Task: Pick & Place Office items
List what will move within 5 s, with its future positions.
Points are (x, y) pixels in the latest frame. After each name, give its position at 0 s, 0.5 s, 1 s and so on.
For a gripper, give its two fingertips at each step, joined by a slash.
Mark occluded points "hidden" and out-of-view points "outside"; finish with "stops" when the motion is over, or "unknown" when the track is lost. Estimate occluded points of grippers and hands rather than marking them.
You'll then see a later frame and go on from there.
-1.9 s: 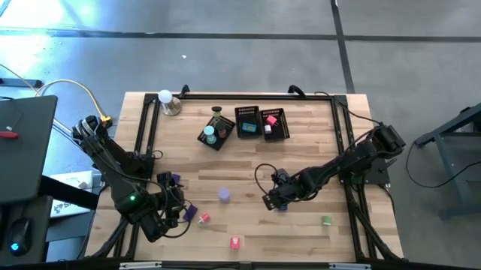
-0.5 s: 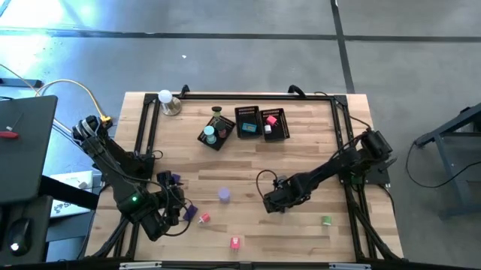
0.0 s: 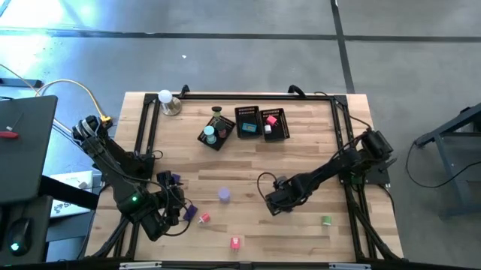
small blue box: hidden hidden (241, 153) hidden hidden hidden hidden (248, 120) stops
robot's left gripper: (184, 184)/(187, 202) (184, 184)/(187, 202) (186, 187)/(189, 205) (187, 186)/(189, 204) (187, 186)/(191, 203) (185, 188)/(190, 206) (186, 188)/(189, 206) (188, 189)/(192, 206) (197, 191)/(200, 209) (194, 196)/(198, 214) (188, 208)/(194, 224)
robot's right gripper: (283, 204)/(285, 203) (262, 200)/(263, 199) (238, 157)/(239, 155) (245, 118)/(247, 117) (244, 123)/(246, 121) (241, 117)/(245, 114) (239, 115)/(243, 111) (259, 150)/(263, 145) (272, 167)/(277, 162) (275, 178)/(279, 172) (274, 179)/(278, 173)

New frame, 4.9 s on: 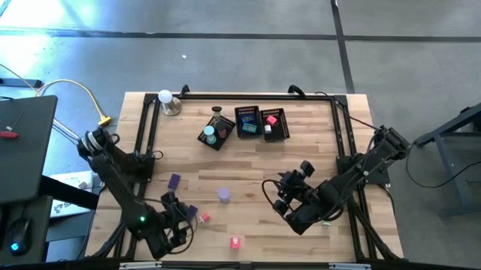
dark purple box: (190, 213) (190, 213) (190, 213) (189, 212) (189, 210) (185, 207) (184, 203) (186, 201) (186, 201) (191, 202) (197, 215)
robot's left gripper: (188, 207)/(193, 224) (184, 210)/(192, 224) (184, 208)/(193, 221) (185, 209)/(192, 217) (186, 209)/(191, 215) (179, 207)/(184, 213) (183, 200)/(186, 207) (184, 199)/(187, 206) (184, 199)/(187, 206) (189, 200)/(192, 208) (196, 209)/(198, 220)
robot's right gripper: (274, 180)/(278, 174) (273, 178)/(278, 172) (273, 178)/(278, 171) (273, 177)/(277, 170) (272, 177)/(277, 171) (270, 179)/(275, 173) (254, 183)/(258, 176) (250, 180)/(254, 173) (246, 182)/(252, 172) (239, 193)/(246, 175) (226, 220)/(227, 197)

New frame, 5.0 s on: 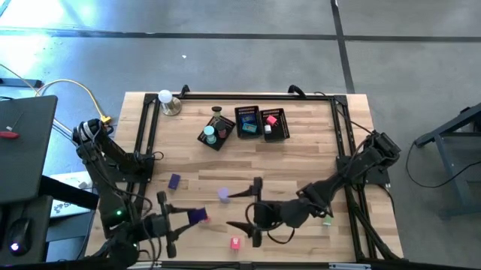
dark purple box: (197, 215) (217, 217) (227, 220) (227, 219) (229, 213) (232, 203) (235, 194) (256, 180) hidden (253, 129) (251, 130)
robot's left gripper: (196, 209)/(198, 220) (218, 220)/(218, 231) (227, 214)/(227, 226) (227, 213)/(227, 225) (228, 210)/(228, 222) (227, 206)/(228, 218) (219, 198)/(222, 216) (202, 192)/(204, 210) (201, 184)/(204, 199) (200, 186)/(203, 202) (200, 187)/(203, 203)
robot's right gripper: (226, 220)/(227, 197) (226, 234)/(222, 209) (224, 230)/(221, 206) (223, 226)/(220, 205) (222, 219)/(220, 208) (222, 218)/(220, 208) (226, 200)/(227, 190) (251, 178)/(255, 171) (251, 138)/(257, 133) (244, 124)/(249, 120) (244, 126)/(250, 122)

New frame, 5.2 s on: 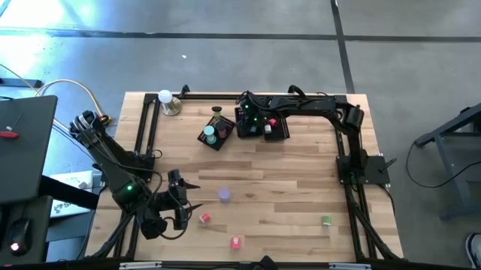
robot's left gripper: (200, 187)/(203, 203) (200, 188)/(203, 204) (200, 189)/(203, 204) (200, 189)/(203, 205) (200, 189)/(203, 205) (200, 190)/(202, 206) (198, 195)/(200, 210) (208, 192)/(210, 207) (223, 192)/(224, 207) (228, 186)/(229, 200) (227, 185)/(229, 199)
robot's right gripper: (242, 126)/(249, 122) (242, 126)/(248, 121) (241, 125)/(248, 120) (241, 125)/(248, 120) (238, 125)/(249, 117) (237, 129)/(247, 117) (249, 171)/(258, 154) (265, 187)/(276, 169) (263, 190)/(274, 172) stops

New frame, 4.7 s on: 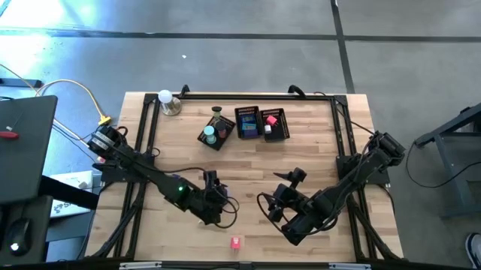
robot's left gripper: (228, 186)/(229, 200) (227, 186)/(228, 200) (227, 186)/(228, 199) (227, 188)/(228, 199) (227, 188)/(228, 197) (225, 180)/(226, 190) (219, 141)/(224, 150) (215, 134)/(220, 141) (214, 130)/(220, 136) stops

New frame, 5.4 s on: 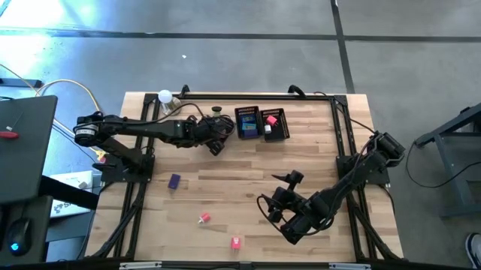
robot's left gripper: (210, 128)/(216, 134) (210, 129)/(216, 135) (212, 130)/(218, 135) (213, 131)/(219, 137) (214, 132)/(219, 139) (217, 137)/(220, 145) (217, 138)/(220, 145) (214, 132)/(218, 139) (212, 128)/(217, 135) (208, 129)/(215, 135) (206, 132)/(214, 137)

